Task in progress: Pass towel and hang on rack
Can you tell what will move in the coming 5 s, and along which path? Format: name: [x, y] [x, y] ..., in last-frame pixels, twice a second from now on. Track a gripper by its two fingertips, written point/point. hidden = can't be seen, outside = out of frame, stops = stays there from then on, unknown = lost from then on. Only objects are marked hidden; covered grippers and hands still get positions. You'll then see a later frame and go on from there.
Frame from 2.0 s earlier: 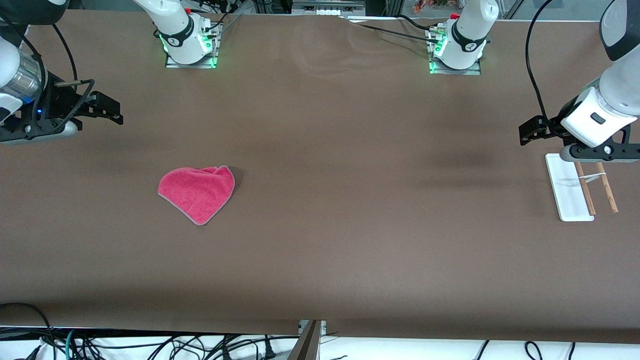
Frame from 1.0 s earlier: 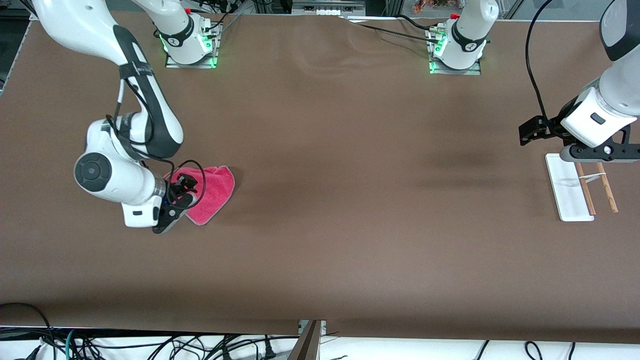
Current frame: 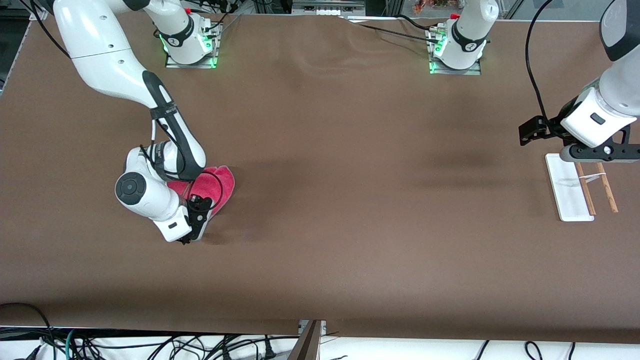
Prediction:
pink and grey towel: [198, 193] [198, 193] [198, 193] [205, 191] [204, 178] [224, 152] [268, 128] [314, 112] [353, 98] [348, 102] [354, 98]
robot's left gripper: [522, 141]/[561, 142] [518, 141]/[557, 142] [519, 141]/[558, 142] [519, 141]/[558, 141] [507, 138]/[546, 140] [471, 131]/[502, 139] [430, 128]/[451, 143] [399, 135]/[407, 164] [374, 128]/[376, 162] [368, 109]/[368, 143] [368, 115]/[369, 145]
robot's right gripper: [196, 236]/[204, 215] [198, 233]/[204, 219] [200, 226]/[200, 226] [194, 210]/[194, 210] [178, 170]/[178, 170] [198, 123]/[198, 122] [265, 90]/[265, 90] [325, 68]/[326, 67] [357, 60]/[357, 59] stops

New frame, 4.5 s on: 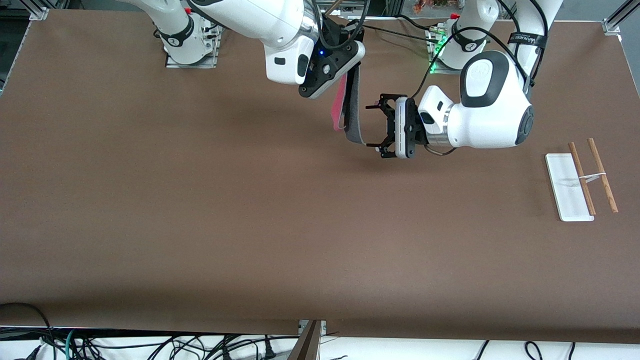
pink and grey towel: [348, 102] [354, 98] [354, 98] [353, 99] [363, 136] [381, 162] [442, 167] [532, 161] [581, 167] stops
robot's left gripper: [368, 109]/[369, 143] [368, 115]/[369, 145] [364, 123]/[364, 141] [363, 133]/[363, 133] [363, 133]/[363, 134] [374, 138]/[374, 139] [461, 145]/[461, 146] [573, 149]/[573, 150] [633, 151]/[633, 152] outside [628, 173]/[629, 173]
robot's right gripper: [357, 62]/[357, 61] [357, 62]/[358, 61] [357, 62]/[358, 62] [359, 64]/[359, 64] [345, 77]/[360, 65] [246, 129]/[277, 109] [127, 135]/[169, 124] [76, 108]/[118, 104] [84, 105]/[125, 101] stops

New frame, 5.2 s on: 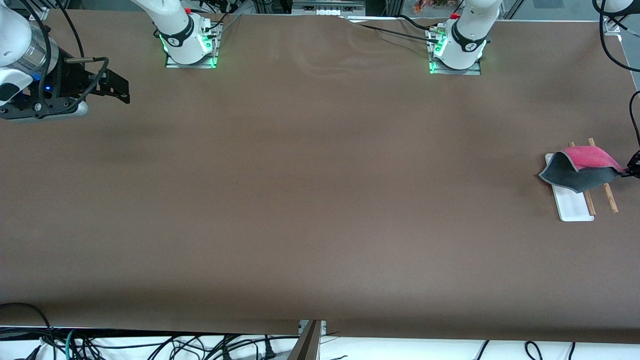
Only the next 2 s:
robot's left gripper: [621, 174]/[622, 175] [627, 168]/outside outside [575, 164]/[604, 188] [518, 150]/[556, 166]
robot's right gripper: [86, 104]/[126, 100] [87, 111]/[127, 108] [80, 112]/[119, 110] [82, 112]/[121, 110] [85, 120]/[124, 117]

